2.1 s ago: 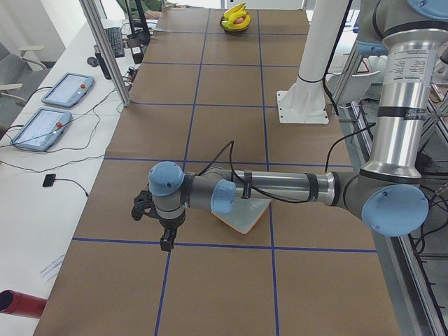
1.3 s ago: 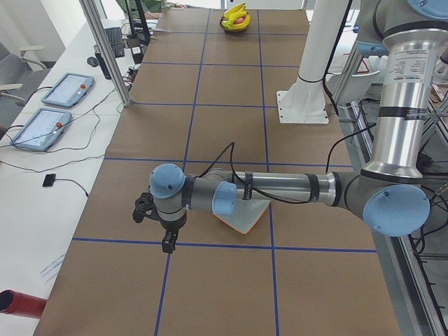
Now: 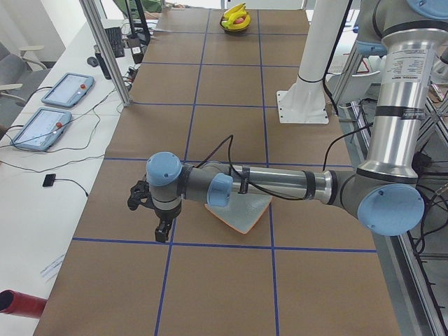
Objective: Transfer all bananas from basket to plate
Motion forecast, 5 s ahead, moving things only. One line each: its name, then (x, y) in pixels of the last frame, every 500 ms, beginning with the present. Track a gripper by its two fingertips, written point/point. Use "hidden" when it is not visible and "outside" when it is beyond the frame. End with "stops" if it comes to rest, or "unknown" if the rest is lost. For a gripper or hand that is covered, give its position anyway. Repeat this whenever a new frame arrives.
robot's left gripper: (165, 238)/(175, 214) (165, 237)/(175, 213) (165, 236)/(175, 212) (164, 235)/(174, 212) (164, 233)/(174, 210) (163, 231)/(174, 208) (163, 230)/(173, 207) stops
robot's right gripper: (230, 1)/outside (230, 0)/outside (231, 1)/outside (234, 2)/outside (237, 4)/(234, 0) (241, 7)/(238, 3) (242, 9)/(239, 6) (241, 10)/(238, 7) (241, 10)/(239, 9) (240, 10)/(239, 8) (238, 6)/(236, 5)

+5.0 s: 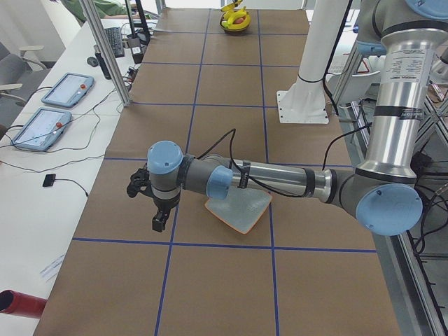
yellow banana: (232, 6) hidden hidden (195, 14) (203, 31) (213, 46) (222, 55) (226, 57) (230, 59) stops
robot's left gripper: (162, 227)/(173, 204) (161, 225)/(173, 203) (157, 215)/(167, 193) (156, 191)/(162, 169) (162, 157)/(166, 136) (180, 117)/(180, 97) (202, 87)/(200, 68) (219, 76)/(216, 58) (222, 72)/(219, 54) stops
robot's right gripper: (238, 7)/(236, 5) outside (213, 0)/outside (201, 17)/(200, 15) (208, 37)/(208, 35) (222, 49)/(223, 48) (232, 61)/(233, 59) (236, 64)/(238, 62) (238, 65)/(240, 63) stops

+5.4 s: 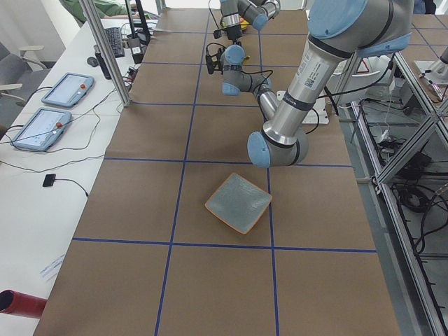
yellow banana: (232, 60) (233, 59) (233, 59) (233, 60) (233, 61) (226, 74) (217, 91) (213, 130) (226, 167) (229, 185) (231, 194)
robot's left gripper: (223, 73)/(220, 59) (223, 70)/(221, 60) (223, 69)/(222, 60) (223, 69)/(222, 61) (223, 71)/(222, 63) (221, 79)/(220, 72) (207, 101)/(205, 93) (204, 137)/(203, 129) (217, 174)/(217, 166) (221, 195)/(220, 187) (221, 201)/(220, 191)
robot's right gripper: (240, 65)/(241, 63) (241, 65)/(242, 63) (241, 65)/(242, 63) (241, 65)/(242, 62) (239, 62)/(242, 59) (231, 49)/(235, 48) (218, 30)/(223, 30) (216, 27)/(218, 25) (219, 30)/(220, 26) stops

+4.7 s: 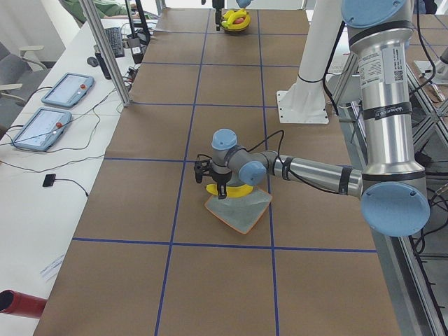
yellow banana: (230, 190) (232, 197) (235, 203) stops
robot's left gripper: (220, 198)/(220, 190) (222, 202)/(221, 190) (218, 203)/(217, 185) (202, 198)/(204, 179) (193, 189)/(196, 171) (193, 189)/(195, 171) (193, 188)/(196, 171) (193, 188)/(196, 170) (192, 186)/(195, 169) stops
robot's right gripper: (219, 31)/(220, 27) (219, 31)/(220, 27) (218, 30)/(220, 26) (218, 25)/(218, 20) (220, 15)/(217, 9) (225, 14)/(222, 8) (230, 12)/(224, 7) (236, 11)/(230, 6) (239, 11)/(234, 7) (240, 12)/(235, 8) (241, 14)/(237, 10)

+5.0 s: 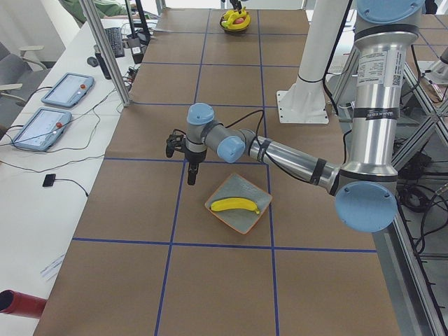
robot's right gripper: (241, 14)/(236, 10) (241, 15)/(237, 12) (241, 15)/(238, 12) (241, 15)/(238, 13) (242, 16)/(238, 13) (241, 15)/(239, 13) (241, 15)/(239, 13) (240, 14)/(238, 12) (240, 9)/(238, 7) (240, 1)/outside outside

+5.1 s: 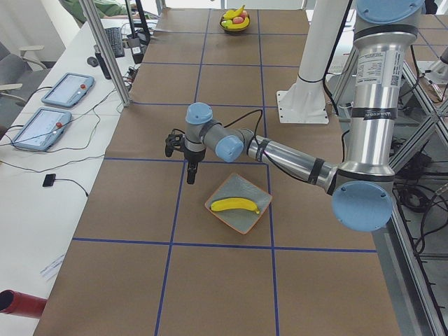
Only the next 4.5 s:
yellow banana: hidden hidden (210, 29) (213, 40) (217, 52) (223, 59) (225, 62) stops
robot's left gripper: (190, 183)/(193, 166) (186, 174)/(189, 157) (185, 139)/(186, 122) (196, 111)/(194, 94) (205, 95)/(202, 76) (216, 81)/(213, 63) (224, 73)/(221, 56) (222, 73)/(220, 55) (218, 71)/(217, 53) (217, 71)/(215, 53)
robot's right gripper: outside (218, 1)/(217, 0) (216, 22)/(215, 21) (218, 43)/(218, 42) (226, 54)/(227, 53) (232, 60)/(233, 59) stops

